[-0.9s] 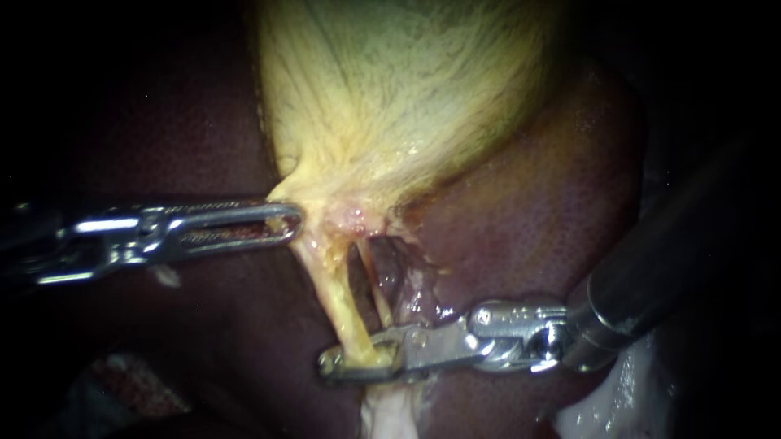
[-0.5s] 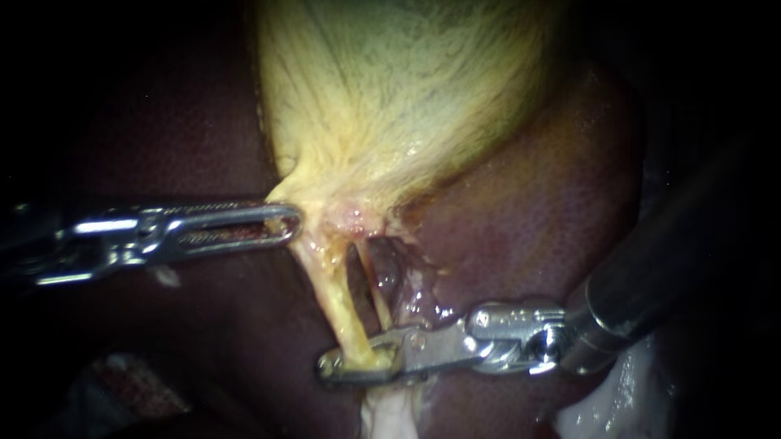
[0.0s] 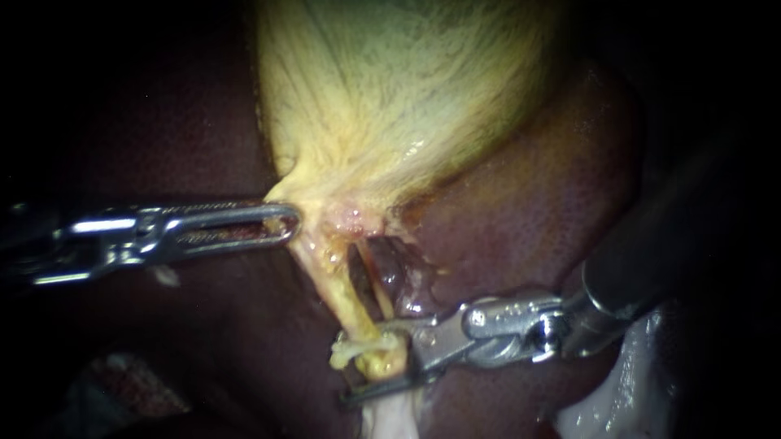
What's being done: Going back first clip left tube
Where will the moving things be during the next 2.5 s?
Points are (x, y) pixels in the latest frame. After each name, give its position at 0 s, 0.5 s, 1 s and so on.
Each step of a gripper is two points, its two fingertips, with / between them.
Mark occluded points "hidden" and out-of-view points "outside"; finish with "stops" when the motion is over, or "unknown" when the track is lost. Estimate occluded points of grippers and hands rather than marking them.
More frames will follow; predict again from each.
thick yellowish tube (cystic duct): (347, 305) (345, 300) (343, 299) (342, 299) (352, 300) (368, 304)
pale plastic surgical clip: (362, 349) (359, 335) (356, 334) (356, 333) (362, 335) (369, 340)
left gripper: (299, 217)/(297, 228) (298, 217)/(295, 228) (294, 216)/(292, 227) (294, 217)/(292, 228) (313, 217)/(310, 228) (344, 225)/(342, 236)
right gripper: (337, 338)/(340, 401) (361, 300)/(340, 377) (406, 276)/(402, 354) (440, 255)/(444, 334) (455, 248)/(460, 328) (459, 249)/(464, 329)

